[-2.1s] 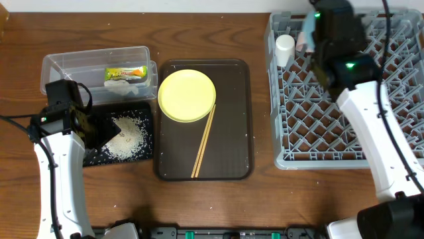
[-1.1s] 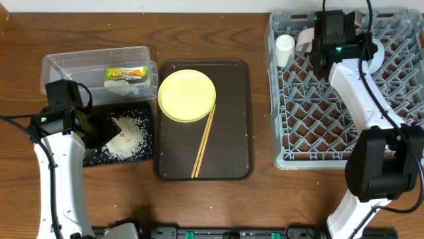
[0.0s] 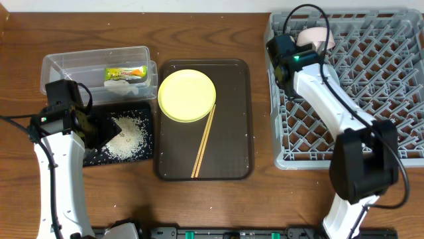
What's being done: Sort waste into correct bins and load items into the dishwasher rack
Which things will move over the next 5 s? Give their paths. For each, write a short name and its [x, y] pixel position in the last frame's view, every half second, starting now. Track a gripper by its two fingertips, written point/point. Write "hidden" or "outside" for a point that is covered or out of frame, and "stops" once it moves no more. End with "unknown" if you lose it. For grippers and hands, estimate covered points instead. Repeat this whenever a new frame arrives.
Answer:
wooden chopstick: [206, 141] [206, 141] [206, 141] [205, 141] [204, 142] [208, 142] [222, 136] [244, 118] [266, 101] [289, 101] [287, 111]
robot's right gripper: [315, 83]/[323, 81] [261, 78]/[278, 77] [206, 134]/[220, 131] [205, 146]/[218, 144] [202, 145]/[214, 144] [205, 147]/[215, 146] [215, 150]/[219, 150] [229, 144]/[229, 144] [263, 110]/[263, 110] [290, 108]/[290, 108] [282, 108]/[294, 106]

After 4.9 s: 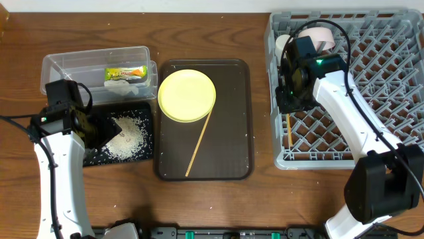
wooden chopstick: [199, 141] [199, 141] [208, 140] [218, 138] [229, 135] [262, 94] [286, 98] [288, 108] stops
robot's right gripper: [282, 108]/[294, 107] [242, 93]/[258, 89] [193, 138]/[211, 134] [206, 146]/[217, 144] [230, 138]/[230, 138] [265, 97]/[265, 97] [292, 99]/[292, 99] [284, 101]/[295, 100] [225, 74]/[241, 69] [204, 95]/[220, 92] [218, 97]/[218, 97]

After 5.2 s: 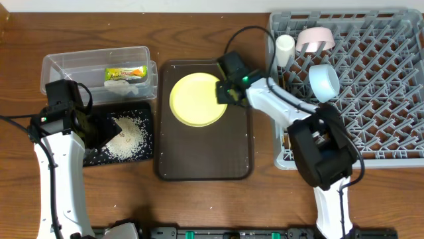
yellow plate: [198, 100] [242, 84] [295, 66] [296, 74] [294, 77] stops
robot's left gripper: [89, 151]/[113, 130] [89, 151]/[113, 130] [89, 151]/[113, 130] [89, 151]/[113, 130] [89, 151]/[113, 130] [96, 141]/[122, 122] [127, 139]/[159, 131] [121, 145]/[156, 141] [115, 157]/[153, 156] stops
robot's right gripper: [227, 93]/[227, 93] [273, 53]/[273, 53] [333, 50]/[333, 50] [325, 62]/[325, 62] [292, 59]/[303, 58] [287, 54]/[309, 53] [324, 83]/[361, 91] [318, 104]/[353, 110] [317, 140]/[353, 144] [314, 155]/[350, 159] [314, 144]/[353, 143]

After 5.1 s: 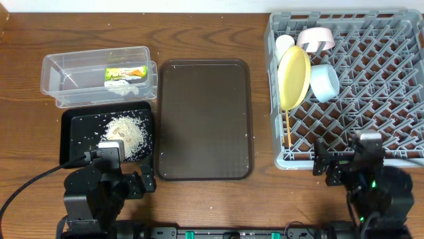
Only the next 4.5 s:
robot's left gripper: [115, 157]/[152, 156] [115, 157]/[153, 156] [115, 157]/[153, 156] [115, 157]/[153, 156] [115, 157]/[153, 156] [116, 151]/[153, 151] [116, 133]/[152, 134] [114, 137]/[149, 135] stops
robot's right gripper: [315, 140]/[354, 138] [310, 132]/[348, 128] [309, 136]/[346, 134] stops

